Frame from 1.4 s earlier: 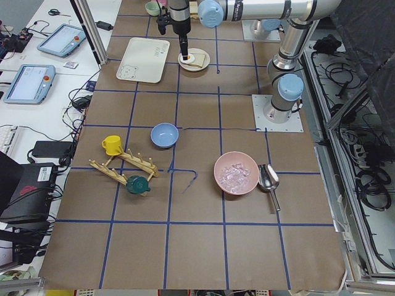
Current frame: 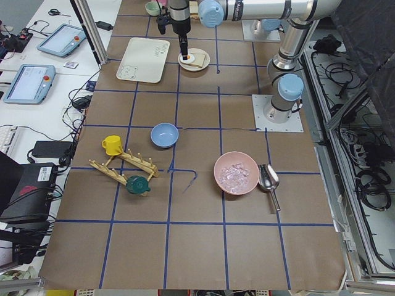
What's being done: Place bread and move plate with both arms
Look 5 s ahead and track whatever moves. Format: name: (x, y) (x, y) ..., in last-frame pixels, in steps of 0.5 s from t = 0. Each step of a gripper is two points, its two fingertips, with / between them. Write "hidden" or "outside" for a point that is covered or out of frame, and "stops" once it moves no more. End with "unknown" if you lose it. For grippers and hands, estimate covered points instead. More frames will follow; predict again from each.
robot's right gripper: outside outside outside outside outside outside (196, 10)/(196, 2) (202, 14)/(202, 8) (202, 15)/(202, 9) (202, 15)/(202, 11) (202, 14)/(202, 13)

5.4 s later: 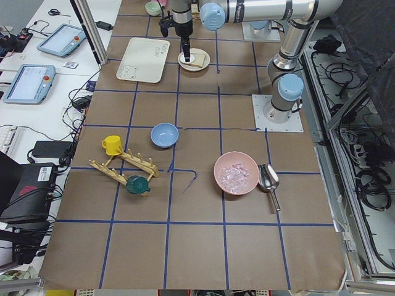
plain bread slice: (195, 9) (195, 10) (196, 14) (195, 25) (195, 37) (195, 45) (196, 49) (196, 53) (196, 56) stops
robot's right gripper: (202, 14)/(202, 13) (200, 11)/(200, 11) (193, 2)/(193, 2) (187, 1)/(187, 1) (192, 28)/(192, 28) (199, 47)/(199, 47) (199, 53)/(199, 53) (198, 52)/(198, 51) (198, 52)/(198, 52) (198, 55)/(199, 51) (191, 45)/(193, 36)

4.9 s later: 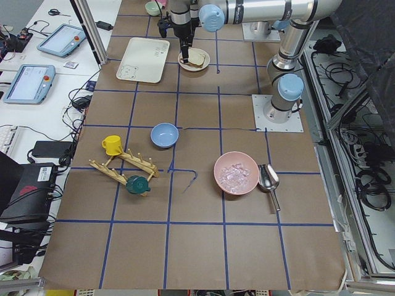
round cream plate: (194, 60) (194, 60) (194, 60) (194, 60) (194, 60) (194, 60) (194, 60) (191, 59) (189, 58) (182, 57) (167, 56)
robot's left gripper: (186, 63)/(184, 51) (189, 67)/(187, 55) (190, 75)/(188, 64) (185, 74)/(184, 62) (183, 74)/(185, 62) (186, 75)/(187, 69) (187, 74)/(189, 68) (189, 72)/(190, 68) (189, 70)/(189, 69) (183, 69)/(184, 68) (170, 65)/(170, 64)
robot's right gripper: (192, 48)/(194, 39) (187, 23)/(188, 15) outside outside outside stops

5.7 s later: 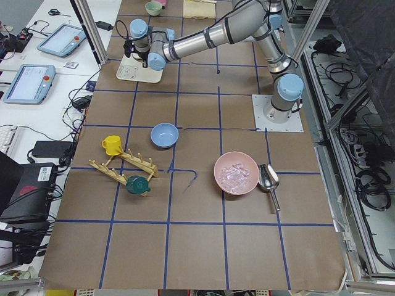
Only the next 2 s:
robot's left gripper: (148, 66)/(148, 65) (142, 68)/(142, 67) (142, 69)/(142, 62) (145, 70)/(144, 56) (158, 67)/(157, 53)

